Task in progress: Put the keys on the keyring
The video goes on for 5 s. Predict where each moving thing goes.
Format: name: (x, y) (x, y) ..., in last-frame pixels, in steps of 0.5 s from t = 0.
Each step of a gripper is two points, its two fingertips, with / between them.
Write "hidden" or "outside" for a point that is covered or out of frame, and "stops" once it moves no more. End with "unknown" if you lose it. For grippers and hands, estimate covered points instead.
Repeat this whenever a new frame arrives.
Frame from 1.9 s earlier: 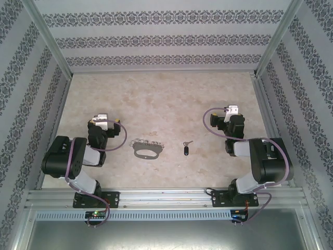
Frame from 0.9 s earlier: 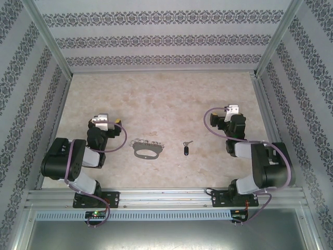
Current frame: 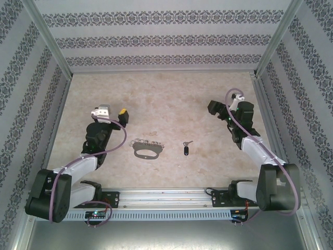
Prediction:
metal keyring holder plate: (147, 149) (147, 149) (147, 149) (147, 149) (147, 149) (149, 147) (149, 141) stops
robot's left gripper: (105, 107)/(124, 109) (130, 112)/(144, 116) (140, 133)/(153, 135) (144, 144)/(157, 146) (144, 146)/(157, 147) (145, 142)/(158, 143) (146, 133)/(159, 133) (142, 116)/(159, 120) (129, 116)/(145, 118) (129, 117)/(146, 119) (131, 119)/(147, 121)
robot's right gripper: (211, 102)/(225, 106) (188, 123)/(200, 123) (189, 124)/(204, 125) (187, 125)/(202, 127) (186, 129)/(201, 130) (180, 135)/(194, 134) (171, 145)/(181, 142) (164, 146)/(173, 143) (157, 147)/(162, 145) (157, 146)/(163, 143) (159, 146)/(165, 143)

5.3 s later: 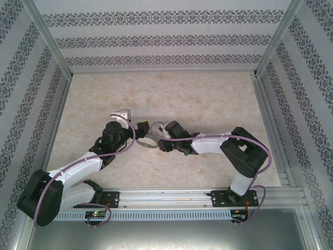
metal keyring holder plate: (150, 139) (150, 139) (150, 139) (150, 139) (150, 138) (150, 138) (150, 138) (150, 139) (154, 137) (155, 134) (153, 134)
robot's left gripper: (131, 120)/(147, 121) (132, 120)/(148, 122) (132, 120)/(148, 122) (133, 120)/(148, 122) (134, 120)/(149, 122) (134, 120)/(149, 122) (134, 120)/(149, 121) (132, 118)/(147, 120) (141, 117)/(153, 122) (156, 116)/(161, 120) (161, 119)/(163, 121)
robot's right gripper: (160, 144)/(165, 142) (161, 141)/(164, 139) (162, 141)/(165, 139) (162, 141)/(167, 138) (164, 142)/(169, 138) (164, 140)/(167, 138) (163, 138)/(163, 138) (162, 139)/(162, 139) (166, 127)/(166, 126) (164, 125)/(164, 124) (164, 123)/(165, 123)

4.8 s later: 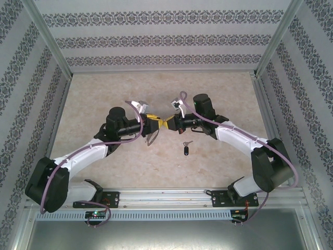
metal keyring holder plate: (153, 134) (154, 133) (155, 133) (153, 132) (153, 130) (159, 129) (164, 127) (168, 126) (168, 126) (168, 126) hidden
robot's left gripper: (160, 119)/(162, 121) (161, 117)/(163, 119) (162, 117)/(164, 119) (162, 116)/(164, 118) (163, 117)/(164, 118) (164, 116)/(164, 116) (164, 117)/(164, 117) (162, 116)/(162, 116) (142, 116)/(149, 117) (136, 114)/(145, 115) (136, 115)/(146, 116)
robot's right gripper: (163, 124)/(164, 123) (166, 121)/(166, 121) (166, 122)/(166, 122) (165, 122)/(165, 121) (165, 122)/(165, 122) (165, 120)/(165, 120) (166, 116)/(166, 116) (166, 114)/(166, 114) (167, 129)/(172, 128) (165, 131)/(172, 130) (156, 138)/(162, 138)

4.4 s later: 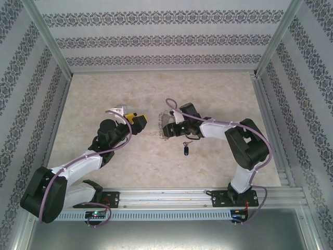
metal keyring holder plate: (168, 126) hidden hidden hidden hidden hidden hidden hidden hidden (159, 127) (162, 122)
robot's left gripper: (136, 114)/(145, 115) (136, 115)/(146, 116) (132, 113)/(141, 113) (126, 111)/(135, 110) (127, 111)/(136, 111) (126, 111)/(136, 111) (126, 112)/(136, 110) (127, 112)/(136, 110) (128, 112)/(136, 111) (135, 112)/(141, 113) (150, 112)/(153, 114)
robot's right gripper: (164, 132)/(171, 131) (161, 136)/(167, 135) (153, 138)/(159, 137) (150, 145)/(156, 140) (151, 145)/(155, 139) (150, 143)/(153, 138) (149, 142)/(153, 137) (150, 140)/(150, 139) (152, 132)/(153, 132) (159, 120)/(160, 120) (164, 117)/(164, 116)

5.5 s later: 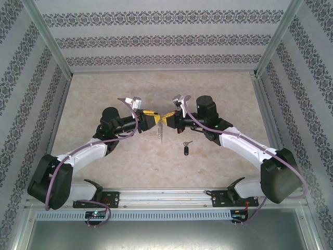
metal keyring holder plate: (160, 130) (162, 130) (163, 130) (165, 130) (168, 131) (170, 131) (170, 132) (171, 132) (171, 129) (171, 127) (169, 124)
robot's left gripper: (158, 114)/(160, 117) (161, 116)/(162, 117) (162, 116)/(162, 117) (165, 115)/(165, 115) (170, 120)/(170, 120) (170, 120)/(170, 120) (170, 119)/(170, 119) (170, 119)/(170, 119) (170, 119)/(170, 119) (163, 111)/(167, 117) (156, 108)/(162, 113)
robot's right gripper: (163, 119)/(163, 119) (162, 119)/(163, 119) (170, 115)/(173, 112) (175, 115)/(178, 111) (171, 119)/(173, 116) (170, 119)/(171, 117) (170, 120)/(171, 118) (171, 123)/(172, 122) (171, 121)/(171, 120) (171, 118)/(172, 118) (174, 111)/(174, 111)

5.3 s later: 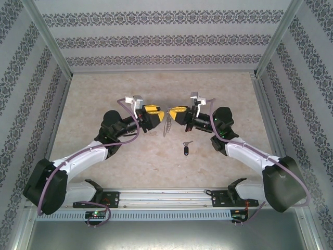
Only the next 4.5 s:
metal keyring holder plate: (167, 123) (168, 122) (167, 123) (166, 123) (165, 124) (166, 126) (166, 129) (168, 133) (170, 135) (171, 136)
robot's left gripper: (160, 108)/(164, 113) (162, 108)/(164, 112) (163, 109)/(165, 112) (163, 109)/(165, 112) (165, 111)/(165, 111) (165, 113)/(165, 113) (166, 117)/(166, 117) (170, 120)/(170, 120) (172, 121)/(172, 121) (172, 124)/(172, 124)
robot's right gripper: (170, 111)/(170, 111) (167, 110)/(167, 109) (166, 110)/(166, 109) (166, 110)/(166, 110) (166, 112)/(166, 111) (179, 108)/(182, 104) (187, 118)/(192, 115) (183, 123)/(188, 118) (180, 127)/(182, 122) (174, 127)/(175, 122)

